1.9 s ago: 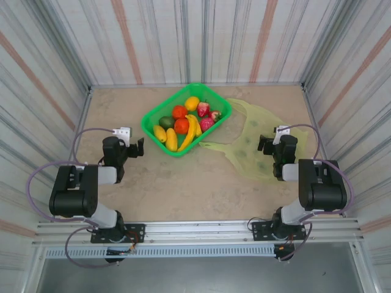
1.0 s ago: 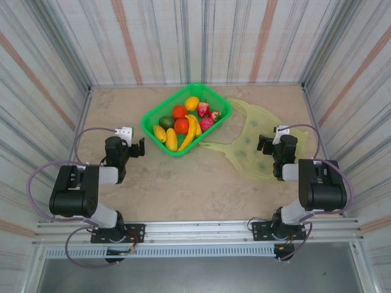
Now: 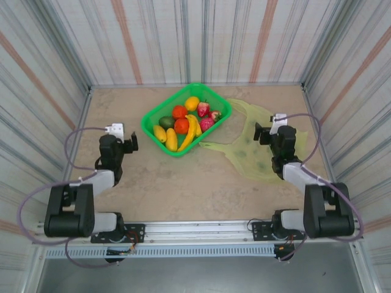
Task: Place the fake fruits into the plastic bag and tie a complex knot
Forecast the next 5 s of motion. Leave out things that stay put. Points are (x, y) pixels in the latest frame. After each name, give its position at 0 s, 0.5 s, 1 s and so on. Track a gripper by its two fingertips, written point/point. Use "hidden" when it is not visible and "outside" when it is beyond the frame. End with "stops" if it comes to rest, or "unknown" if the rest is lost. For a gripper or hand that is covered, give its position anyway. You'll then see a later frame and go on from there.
green plastic basket: (186, 120) (186, 120) (186, 120) (186, 120) (180, 114) (168, 93) stops
yellow-green plastic bag: (261, 144) (261, 144) (261, 144) (261, 144) (261, 144) (261, 144) (261, 144) (261, 144) (244, 146) (222, 144) (186, 127)
orange fake fruit: (181, 126) (181, 126) (181, 126) (181, 126) (175, 120) (162, 98) stops
yellow fake mango: (172, 140) (172, 140) (172, 140) (172, 140) (162, 131) (147, 106) stops
robot's left gripper: (113, 134)/(134, 133) (107, 112)/(131, 108) (133, 154)/(150, 144) (130, 159)/(153, 156) (109, 159)/(135, 160) (107, 164)/(132, 166) (113, 164)/(137, 166) (115, 163)/(140, 166) (118, 163)/(142, 166) (143, 142)/(164, 141) (164, 123)/(183, 132)
robot's right gripper: (257, 124)/(278, 124) (226, 113)/(251, 104) (226, 131)/(245, 133) (196, 160)/(200, 158) (179, 141)/(183, 140) (171, 110)/(180, 109) (194, 137)/(210, 129) (211, 152)/(225, 143) (218, 145)/(218, 144) (198, 111)/(198, 111) (196, 82)/(196, 82)

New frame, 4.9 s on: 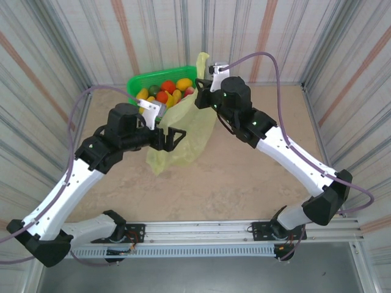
yellow-green plastic bag: (185, 128) (192, 123) (193, 131) (194, 138) (200, 141) (201, 150) (199, 151) (199, 148) (191, 150) stops
robot's left gripper: (165, 126)/(184, 133) (174, 128)/(174, 128) (173, 136)/(173, 136) (173, 136)/(173, 137) (166, 128)/(177, 139) (170, 116)/(184, 133) (194, 127)/(201, 140) (203, 130)/(204, 132) (190, 112)/(190, 112) (195, 118)/(195, 118) (195, 123)/(195, 123)
robot's right gripper: (197, 81)/(197, 81) (194, 92)/(203, 91) (217, 112)/(225, 112) (217, 119)/(222, 119) (218, 118)/(218, 118) (212, 128)/(212, 128) (209, 131)/(209, 131) (208, 133)/(208, 133) (207, 136)/(208, 136) (202, 135)/(206, 131) (200, 130)/(204, 126)

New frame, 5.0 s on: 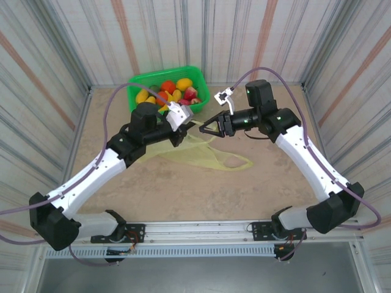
yellow-green plastic bag: (188, 150) (189, 151) (190, 152) (190, 153) (189, 155) (183, 154) (178, 157) (176, 158) (187, 144) (180, 125) (177, 140)
robot's left gripper: (195, 123)/(195, 123) (193, 124)/(193, 124) (174, 122)/(183, 134) (188, 126)/(197, 140) (197, 124)/(203, 133) (193, 122)/(193, 122) (177, 125)/(177, 125) (176, 126)/(176, 126) (175, 125)/(175, 126) (174, 141)/(174, 142) (172, 145)/(173, 145)
robot's right gripper: (200, 130)/(204, 126) (202, 131)/(202, 131) (196, 119)/(196, 119) (189, 123)/(189, 123) (185, 117)/(185, 117) (181, 110)/(188, 112) (198, 134)/(210, 134) (203, 163)/(213, 161) (215, 148)/(215, 148) (234, 124)/(234, 124) (210, 139)/(211, 139)

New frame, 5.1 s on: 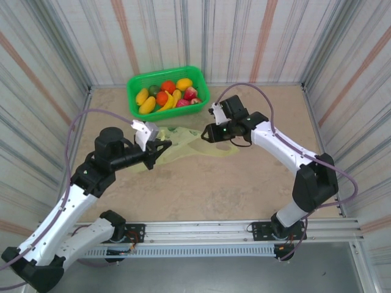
green plastic basket: (168, 93) (168, 93) (174, 96) (230, 113) (243, 116) (251, 118) stops
yellow-green plastic bag: (177, 145) (178, 142) (178, 150) (186, 170) (179, 163) (175, 158) (184, 145) (174, 164) (176, 154) (179, 137) (180, 135)
orange fake fruit: (162, 98) (162, 98) (168, 102) (223, 118) hidden (243, 125) (243, 125) (243, 125) hidden hidden (243, 125)
yellow fake mango: (147, 106) (147, 106) (153, 108) (209, 126) (220, 130) hidden (227, 132) stops
robot's left gripper: (171, 143)/(171, 144) (167, 140)/(168, 140) (164, 138)/(164, 138) (160, 135)/(160, 135) (141, 117)/(142, 117) (129, 115)/(130, 114) (147, 121)/(147, 121) (157, 136)/(158, 136) (160, 146)/(161, 146) (164, 154)/(164, 154) (171, 164)/(171, 164)
robot's right gripper: (202, 137)/(210, 136) (203, 93)/(215, 98) (211, 103)/(220, 106) (273, 127)/(284, 132) (240, 108)/(252, 110) (168, 150)/(183, 140) (185, 142)/(185, 142) (173, 165)/(173, 165) (181, 143)/(181, 143) (189, 117)/(189, 117) (184, 106)/(184, 106)

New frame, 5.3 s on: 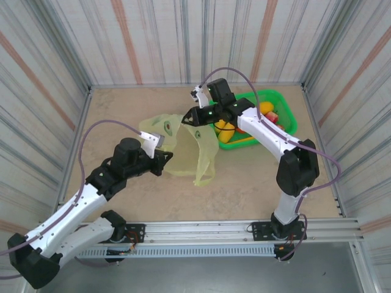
yellow-green plastic bag: (182, 144) (187, 148) (189, 150) (189, 150) (189, 150) (189, 150) (187, 149) (178, 144) (184, 142) (189, 144) (189, 145)
orange fake fruit: (243, 125) (243, 125) (242, 125) (242, 125) (233, 116) (211, 128) (187, 151) (189, 149) (180, 146) stops
robot's right gripper: (182, 121)/(186, 121) (203, 112)/(213, 111) (235, 120)/(253, 124) (233, 123)/(249, 127) (238, 117)/(251, 120) (198, 126)/(209, 124) (179, 162)/(190, 157) (178, 145)/(198, 139) (176, 146)/(194, 141) (199, 122)/(214, 121) (223, 120)/(239, 126)

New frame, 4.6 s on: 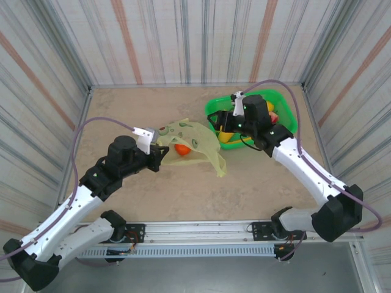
yellow-green plastic bag: (189, 144) (189, 145) (188, 146) (188, 146) (188, 146) (187, 147) (186, 150) (185, 153) stops
yellow fake mango: (227, 132) (226, 132) (226, 132) (230, 126) (216, 123) (193, 130) (178, 143) (176, 156) (180, 162) (184, 163) (185, 162)
robot's right gripper: (208, 117)/(223, 118) (223, 122)/(239, 128) (222, 126)/(234, 131) (227, 124)/(235, 127) (220, 103)/(230, 105) (188, 134)/(197, 130) (173, 138)/(183, 132) (168, 156)/(177, 148) (164, 160)/(179, 148) (183, 133)/(202, 124) (170, 139)/(185, 128)

